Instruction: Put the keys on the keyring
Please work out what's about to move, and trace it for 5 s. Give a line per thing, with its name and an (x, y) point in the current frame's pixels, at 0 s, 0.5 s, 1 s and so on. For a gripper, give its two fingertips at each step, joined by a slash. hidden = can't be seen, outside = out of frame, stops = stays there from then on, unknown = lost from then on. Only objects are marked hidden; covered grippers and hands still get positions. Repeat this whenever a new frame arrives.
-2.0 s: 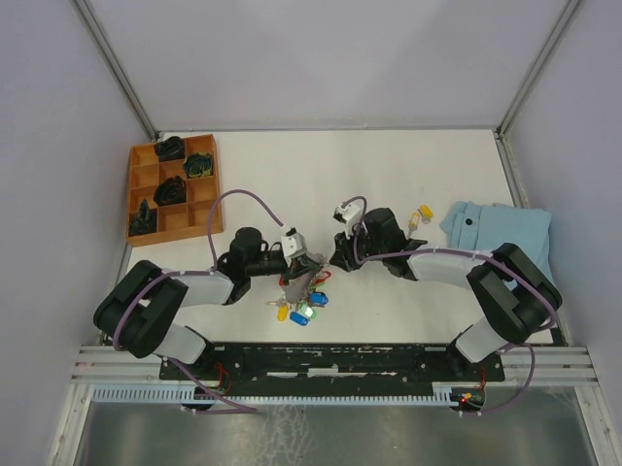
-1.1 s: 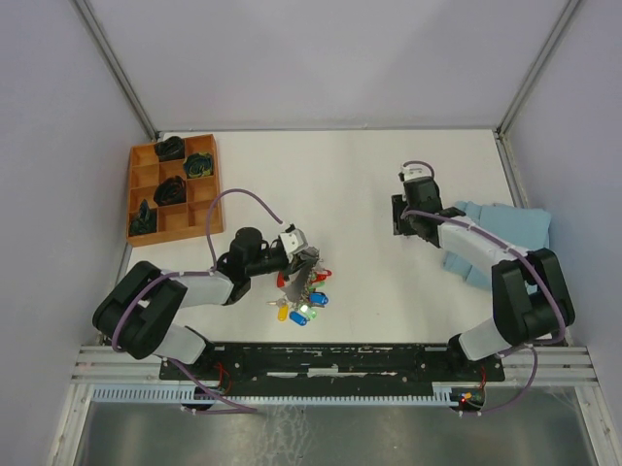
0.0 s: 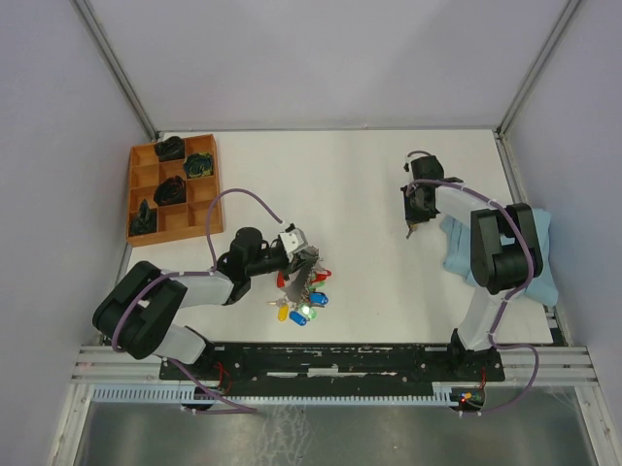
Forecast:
key with yellow tag: (413, 226) (398, 228) (381, 216) (372, 272) (368, 284) hidden hidden hidden (356, 269) stops
robot's right gripper: (411, 222)/(412, 222) (397, 221)/(397, 221) (387, 214)/(387, 214) (367, 262)/(367, 262) (356, 273)/(373, 268) (363, 292)/(382, 286) (331, 276)/(347, 272) (343, 276)/(358, 267) (362, 274)/(375, 270) (357, 272)/(365, 270) (360, 277)/(368, 275)

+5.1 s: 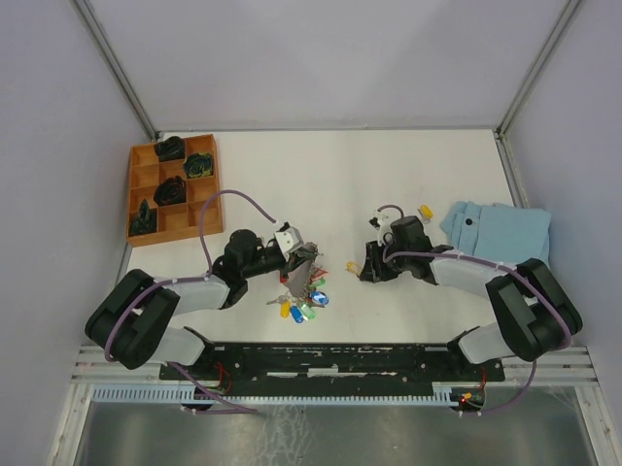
robot's right gripper: (360, 277)/(368, 275) (360, 276)/(366, 274) (363, 272)/(366, 271) (360, 271)/(370, 267) (365, 269)/(371, 267) (367, 269)/(367, 269) (372, 272)/(372, 272) (373, 274)/(379, 273) (367, 269)/(374, 268) (370, 269)/(374, 268) (372, 270)/(374, 270)

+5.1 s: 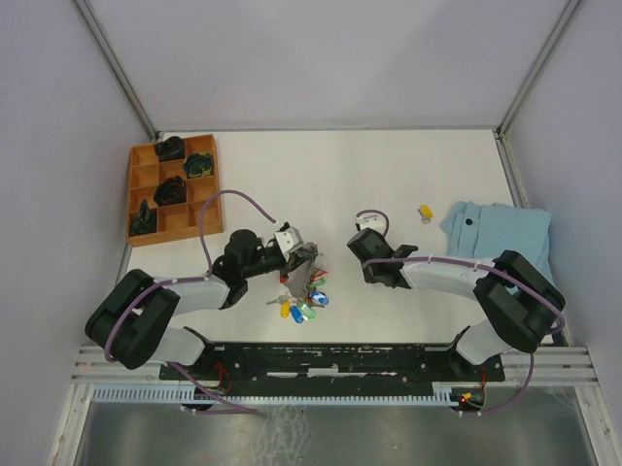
key with yellow tag: hidden hidden hidden (339, 266) (333, 267) (328, 269) (326, 271) (326, 272) (326, 273) stops
robot's left gripper: (315, 254)/(315, 254) (315, 255)/(315, 255) (317, 257)/(317, 257) (320, 261)/(320, 261) (321, 264)/(321, 264) (321, 266)/(321, 266) (321, 268)/(321, 268) stops
robot's right gripper: (373, 271)/(374, 270) (372, 267)/(372, 267) (354, 262)/(354, 262) (339, 262)/(339, 262) (331, 265)/(331, 265) (329, 267)/(329, 267) (329, 265)/(329, 265) (330, 268)/(330, 268) stops

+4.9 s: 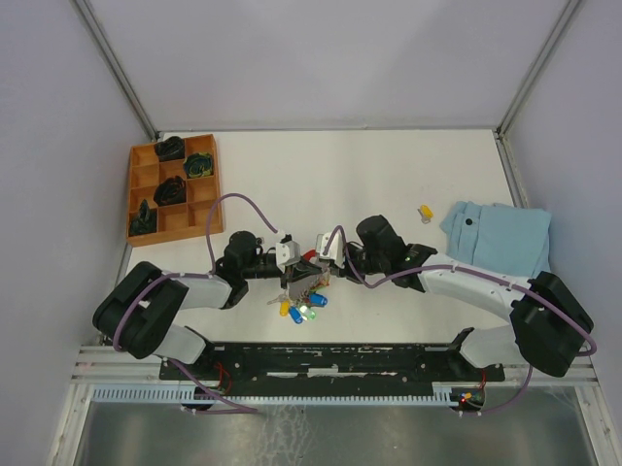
robot's left gripper: (322, 271)/(322, 271) (322, 272)/(322, 272) (323, 272)/(323, 272) (324, 270)/(324, 270) (325, 268)/(325, 268) (323, 261)/(323, 261) (321, 249)/(321, 249) (315, 250)/(317, 254) (314, 256)/(317, 265) (318, 256)/(319, 266) (320, 261)/(320, 261)
robot's right gripper: (330, 272)/(330, 272) (330, 274)/(330, 274) (328, 273)/(328, 273) (328, 272)/(328, 272) (328, 270)/(328, 270) (328, 268)/(328, 268) (325, 258)/(325, 258) (327, 256)/(327, 256) (326, 258)/(326, 258) stops

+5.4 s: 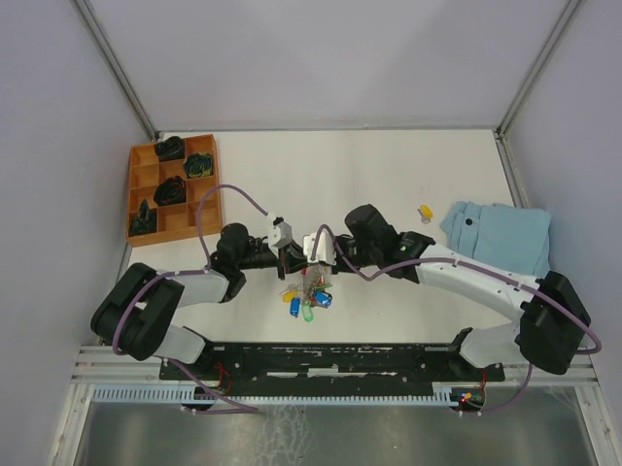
key with yellow tag: (324, 274) hidden hidden hidden hidden (328, 278) (325, 279) (324, 279) (325, 279) (330, 283) (333, 292)
robot's left gripper: (320, 259)/(320, 259) (318, 256)/(318, 256) (315, 253)/(317, 259) (316, 251)/(320, 266) (321, 259)/(323, 266) (323, 262)/(323, 262) (321, 260)/(321, 260) (320, 258)/(320, 258) (313, 243)/(319, 256) (305, 251)/(314, 260) (300, 267)/(308, 271)
robot's right gripper: (325, 261)/(325, 261) (321, 265)/(321, 265) (326, 263)/(326, 263) (328, 261)/(328, 261) (327, 263)/(327, 263) (329, 262)/(329, 262) (326, 267)/(326, 267) (324, 265)/(324, 265) (329, 264)/(329, 264) (330, 275)/(330, 275) (328, 287)/(330, 283)

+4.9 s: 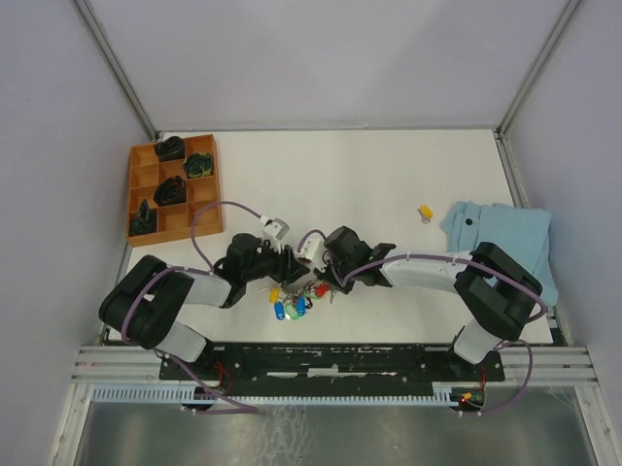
large keyring with colorful tagged keys: (298, 288) (301, 284) (303, 281) (303, 279) (304, 277) (304, 276) (305, 276) (307, 275) (303, 273) stops
key with yellow tag: (333, 292) (336, 287) (337, 285) (336, 281) (338, 276) (341, 274) (343, 273) (342, 270) (330, 263) (328, 267) (326, 273)
robot's left gripper: (301, 263)/(309, 269) (300, 265)/(309, 269) (302, 263)/(310, 268) (302, 263)/(311, 267) (302, 263)/(311, 267) (303, 263)/(311, 267) (304, 263)/(312, 267) (302, 263)/(310, 269) (309, 246)/(316, 255) (317, 253)/(321, 265) (324, 255)/(325, 261)
robot's right gripper: (330, 286)/(331, 285) (336, 263)/(342, 256) (335, 272)/(338, 269) (331, 271)/(333, 268) (334, 262)/(334, 262) (336, 261)/(336, 261) (333, 258)/(333, 258) (333, 255)/(333, 255) (330, 251)/(330, 251) (327, 255)/(327, 255) (325, 256)/(325, 256)

